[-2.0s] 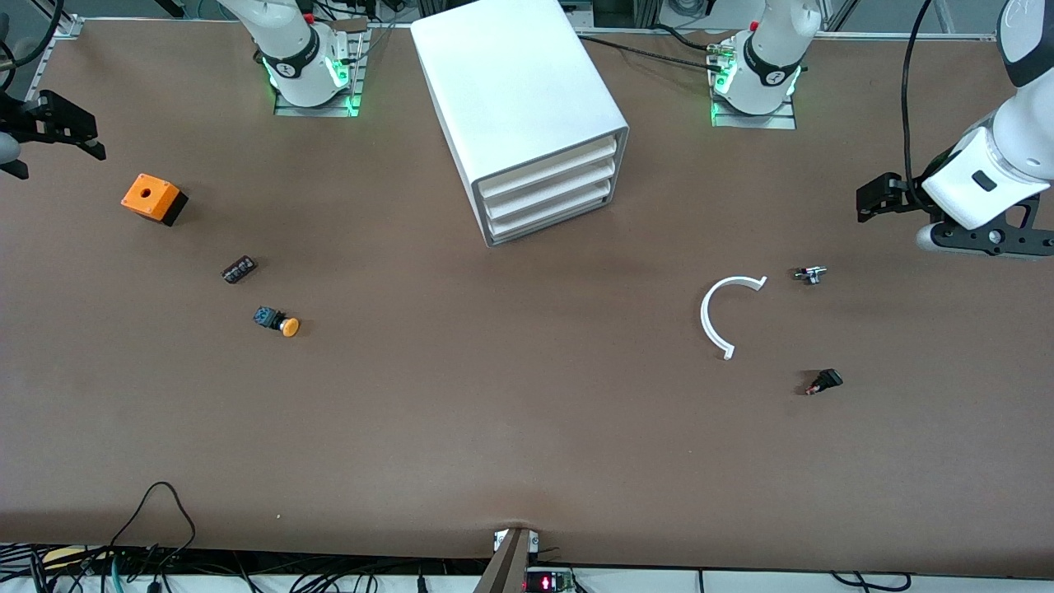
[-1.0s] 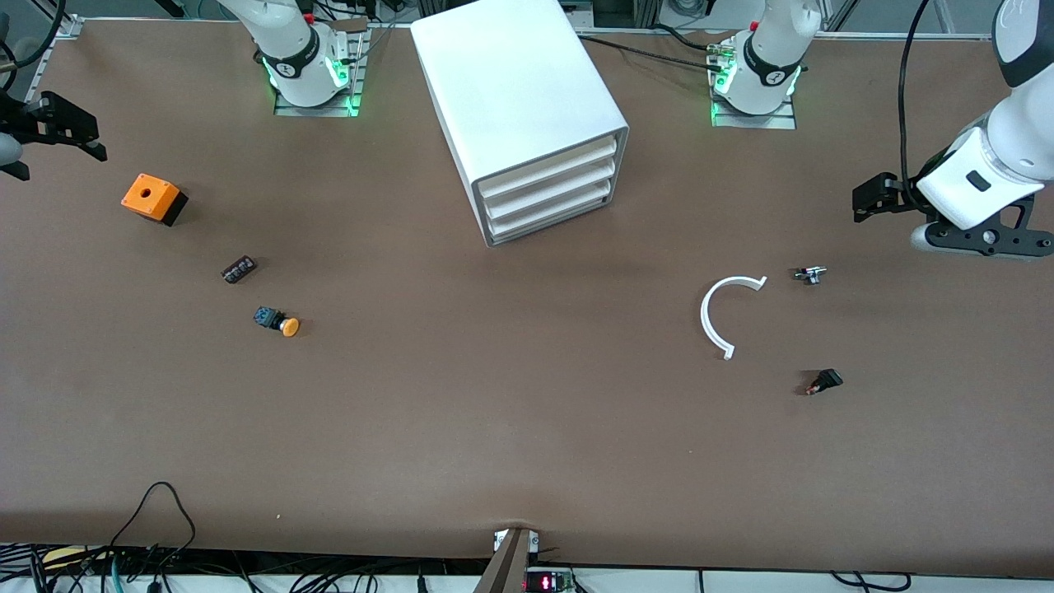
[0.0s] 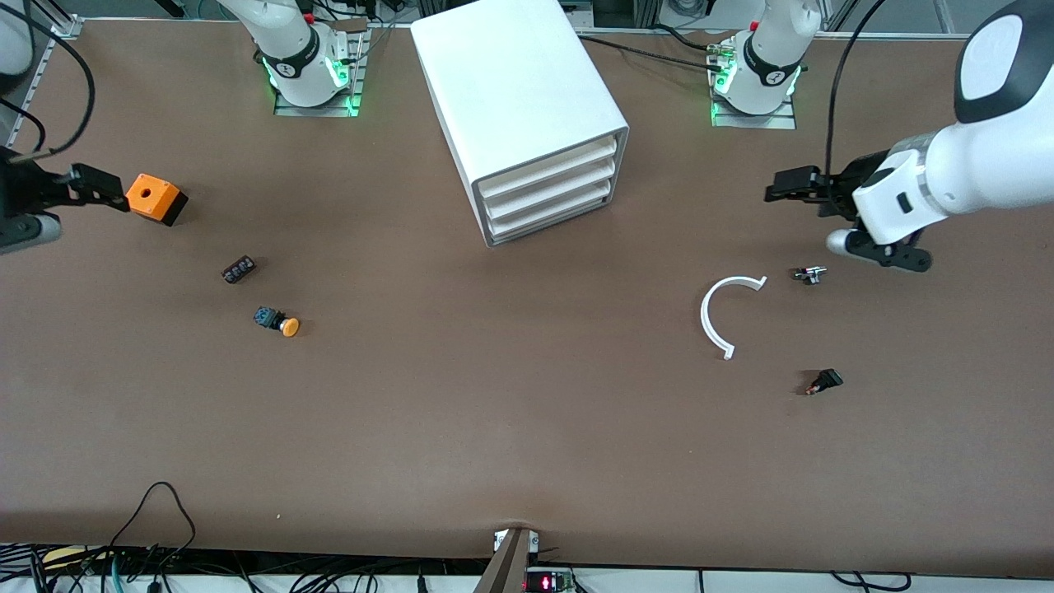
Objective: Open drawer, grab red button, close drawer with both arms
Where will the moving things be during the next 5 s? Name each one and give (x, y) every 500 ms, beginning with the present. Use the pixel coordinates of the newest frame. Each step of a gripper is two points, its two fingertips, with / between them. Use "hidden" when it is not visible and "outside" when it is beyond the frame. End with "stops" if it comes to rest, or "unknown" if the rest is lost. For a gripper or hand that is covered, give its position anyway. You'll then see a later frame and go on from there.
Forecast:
white drawer: (525, 117) (525, 117) (525, 117) (525, 117) (525, 117) (525, 117) (525, 117) (525, 117) (533, 139) (543, 167) (551, 187)
robot's left gripper: (769, 195)/(818, 210) (685, 194)/(725, 211) (641, 210)/(664, 234) (610, 202)/(620, 228) (595, 189)/(598, 215) (585, 181)/(586, 204) (570, 169)/(570, 189) (568, 175)/(567, 178) (570, 181)/(569, 183) (582, 211)/(582, 214) (590, 234)/(590, 237)
robot's right gripper: (60, 222)/(124, 206) (78, 237)/(138, 218) (96, 244)/(151, 221) (152, 276)/(205, 246) (206, 291)/(258, 256) (278, 301)/(326, 262) (304, 306)/(351, 267) (354, 303)/(397, 259) (428, 290)/(463, 241) (440, 290)/(472, 239) (467, 282)/(481, 231)

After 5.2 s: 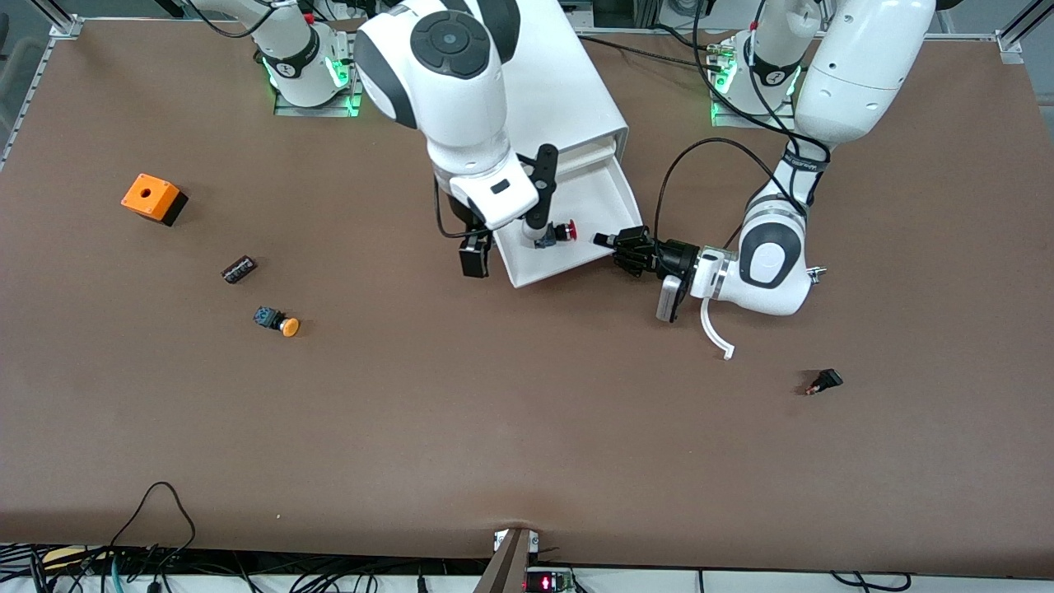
robot's left gripper: (594, 240)/(594, 242) (598, 247)/(598, 252) (607, 243)/(609, 266) (637, 245)/(650, 272) (667, 236)/(697, 261) (687, 235)/(732, 245) (692, 251)/(746, 242) (707, 267)/(761, 255) (737, 253)/(797, 240) stops
robot's right gripper: (481, 274)/(492, 224) (493, 294)/(498, 245) (535, 290)/(534, 243) (559, 274)/(554, 229) (556, 270)/(551, 226) (549, 270)/(542, 226) (547, 271)/(541, 227) (552, 266)/(545, 223) (552, 264)/(546, 228) (551, 260)/(547, 234) (552, 256)/(549, 237)

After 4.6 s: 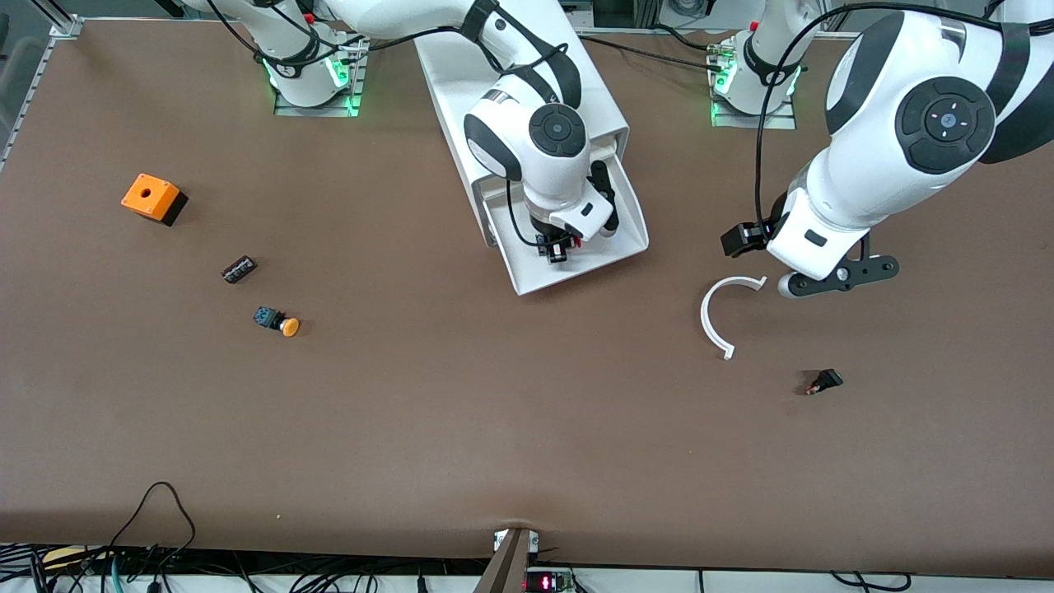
white drawer: (557, 203) (557, 203) (557, 203) (557, 203) (557, 203) (556, 201) (551, 189) (543, 167) (535, 145) (529, 127) (526, 119)
red push button: (558, 242) (560, 241) (538, 250) (486, 281) (420, 323) (360, 360) (356, 355) (354, 339) (352, 323) (350, 313) (349, 311)
robot's left gripper: (734, 251)/(793, 238) (733, 251)/(792, 238) (716, 258)/(773, 247) (679, 295)/(731, 288) (601, 307)/(648, 298) (566, 286)/(611, 277) (560, 272)/(604, 261) (553, 243)/(597, 234) (544, 224)/(588, 216) (538, 215)/(581, 206) (535, 209)/(578, 201)
robot's right gripper: (551, 259)/(547, 235) (554, 255)/(550, 236) (545, 254)/(543, 234) (454, 313)/(459, 292) (366, 354)/(377, 333) (342, 363)/(359, 347) (338, 356)/(354, 342) (336, 336)/(352, 324) (338, 324)/(353, 312) (335, 315)/(354, 301) (320, 325)/(357, 297)

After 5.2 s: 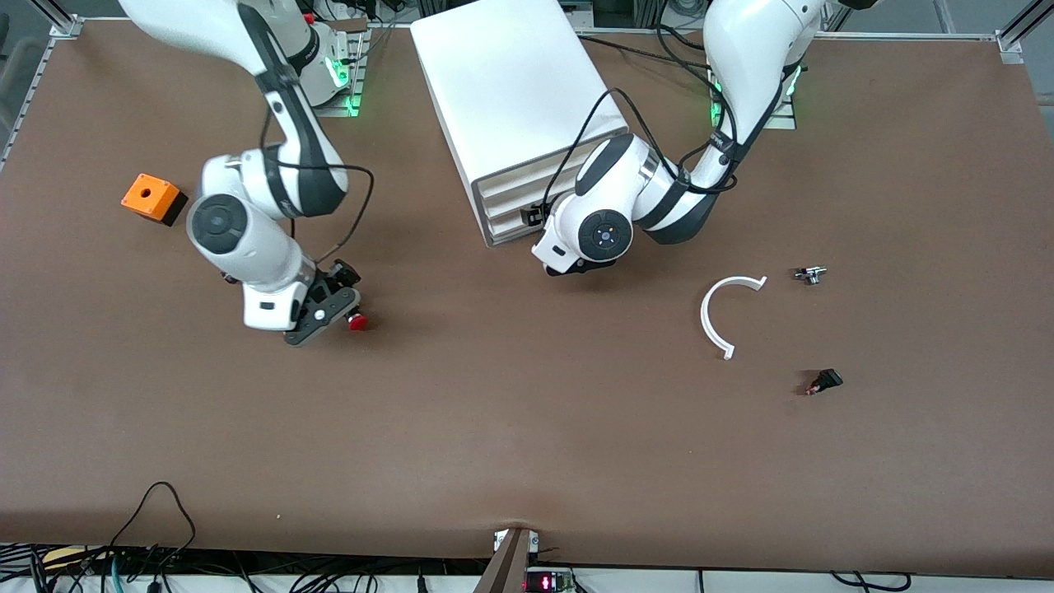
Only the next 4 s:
robot's left gripper: (534, 209)/(577, 201) (533, 207)/(576, 199) (545, 222)/(590, 214) (605, 253)/(654, 248) (697, 274)/(752, 275) (776, 265)/(841, 273) (856, 260)/(923, 263) (868, 235)/(933, 240) (869, 223)/(934, 227)
robot's right gripper: (308, 325)/(347, 295) (264, 312)/(313, 282) (173, 299)/(232, 275) (110, 261)/(172, 239) (52, 235)/(118, 219) (48, 228)/(115, 212) (34, 209)/(104, 192) (41, 215)/(110, 199) (43, 202)/(111, 186)

